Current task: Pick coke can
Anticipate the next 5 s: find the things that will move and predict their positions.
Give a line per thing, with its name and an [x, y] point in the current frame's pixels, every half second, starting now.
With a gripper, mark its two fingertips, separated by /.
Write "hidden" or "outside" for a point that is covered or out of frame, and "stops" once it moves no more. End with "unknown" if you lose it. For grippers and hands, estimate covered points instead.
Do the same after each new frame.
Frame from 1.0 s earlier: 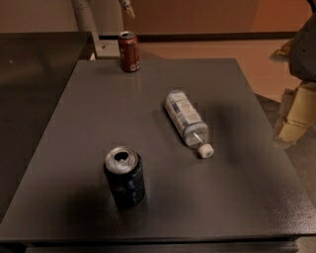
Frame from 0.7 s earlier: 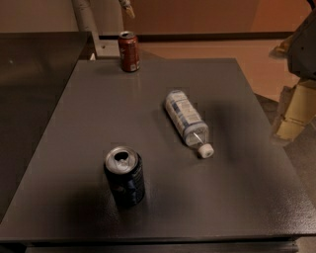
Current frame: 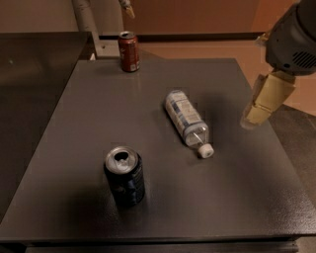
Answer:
robot gripper: [247, 125]/[259, 42] [225, 108]/[248, 33] [206, 88]/[238, 26] [192, 73]/[228, 20] [179, 63]/[216, 18] [167, 56]/[202, 17] [156, 54]/[189, 17] [147, 53]/[179, 19] [140, 54]/[170, 21] [133, 56]/[163, 24] [125, 58]/[155, 27]

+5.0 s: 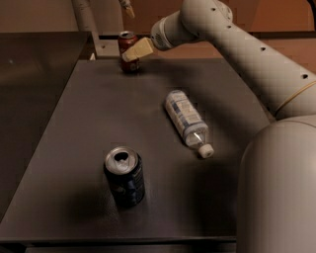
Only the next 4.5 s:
red coke can: [129, 51] [129, 51] [129, 51] [129, 51] [130, 50] [132, 46] [132, 40] [128, 32] [125, 25] [123, 23]
robot gripper: [125, 58]/[155, 27] [120, 59]/[149, 29] [118, 58]/[143, 32] [117, 58]/[137, 35] [120, 52]/[128, 42] [123, 48]/[130, 38] [123, 42]/[130, 32] [119, 35]/[127, 24] [115, 29]/[123, 17] [113, 28]/[122, 15]

